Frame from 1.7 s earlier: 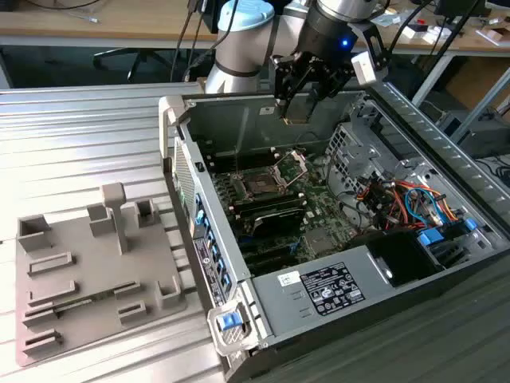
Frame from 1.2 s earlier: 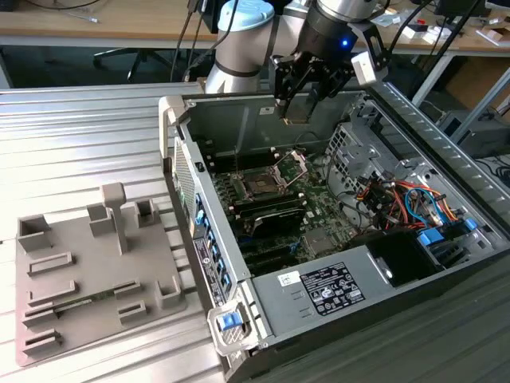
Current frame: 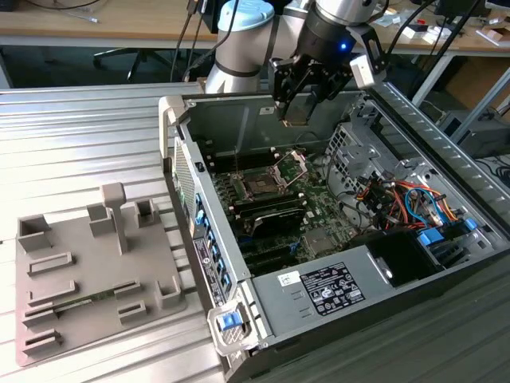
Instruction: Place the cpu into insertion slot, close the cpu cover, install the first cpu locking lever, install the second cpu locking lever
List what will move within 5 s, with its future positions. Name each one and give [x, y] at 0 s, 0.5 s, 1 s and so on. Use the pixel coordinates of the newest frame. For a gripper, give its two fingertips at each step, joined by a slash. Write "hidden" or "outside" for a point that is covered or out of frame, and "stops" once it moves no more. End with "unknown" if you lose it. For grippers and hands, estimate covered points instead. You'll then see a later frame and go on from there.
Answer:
square cpu chip: [296, 123] [292, 131] [290, 134] [290, 135] [289, 135] [288, 136] [287, 137] stops
gripper: [305, 113]/[282, 115] [300, 124]/[278, 126] [300, 124]/[278, 126] [299, 125]/[277, 127] [299, 125]/[277, 127] [298, 126]/[276, 129] [297, 127]/[275, 129] stops

